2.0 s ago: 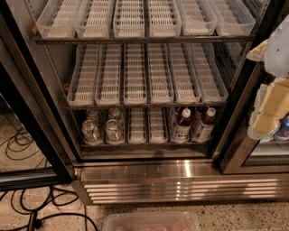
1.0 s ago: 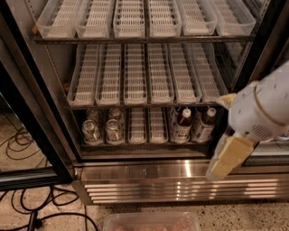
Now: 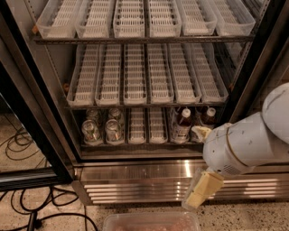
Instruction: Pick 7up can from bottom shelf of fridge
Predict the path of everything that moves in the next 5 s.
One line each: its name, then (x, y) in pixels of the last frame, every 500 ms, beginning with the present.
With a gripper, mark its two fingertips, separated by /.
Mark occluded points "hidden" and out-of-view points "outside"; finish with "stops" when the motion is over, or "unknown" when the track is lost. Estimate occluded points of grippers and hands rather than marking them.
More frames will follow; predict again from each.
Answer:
robot gripper: (192, 129)/(186, 208) (183, 140)/(172, 216) (165, 161)/(144, 229) (148, 155)/(124, 219) (140, 146)/(114, 201) (138, 147)/(109, 202) (130, 152)/(97, 203) (126, 147)/(88, 191) (123, 144)/(82, 183) (121, 142)/(80, 178) (124, 142)/(82, 176)

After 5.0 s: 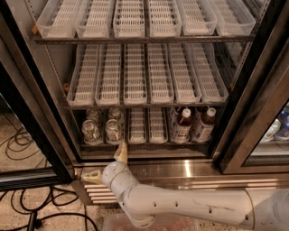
robot gripper: (124, 142)/(82, 176) (113, 144)/(84, 169) (107, 143)/(81, 165) (104, 141)/(75, 163) (103, 140)/(73, 161) (102, 139)/(73, 159) (99, 138)/(71, 156) (98, 138)/(72, 152) (97, 138)/(74, 149) (99, 134)/(75, 147) (100, 132)/(76, 144)

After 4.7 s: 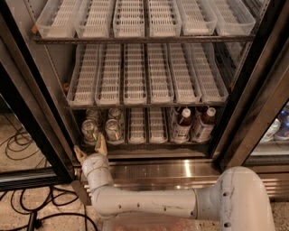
silver-green 7up can: (91, 132) (91, 132) (91, 132) (91, 132) (91, 132) (91, 132) (91, 132) (91, 131) (89, 131) (87, 130) (85, 129)
robot gripper: (100, 133)/(75, 146) (100, 131)/(76, 143) (100, 129)/(77, 140) (101, 127)/(79, 136) (102, 125)/(80, 133) (101, 124)/(80, 132) (100, 124)/(81, 132) (100, 124)/(80, 132) (98, 124)/(78, 131) (97, 123)/(76, 131) (95, 122)/(74, 131)

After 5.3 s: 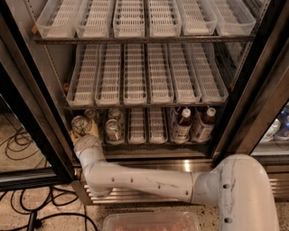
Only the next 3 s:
silver-green 7up can: (83, 128) (89, 129) (97, 132) (107, 134) (122, 133) (123, 134) (112, 140)
robot gripper: (93, 122)/(72, 131) (99, 122)/(79, 134) (107, 124)/(86, 138) (117, 126)/(96, 140) (130, 125)/(113, 140) (130, 124)/(113, 141) (119, 127)/(101, 146)

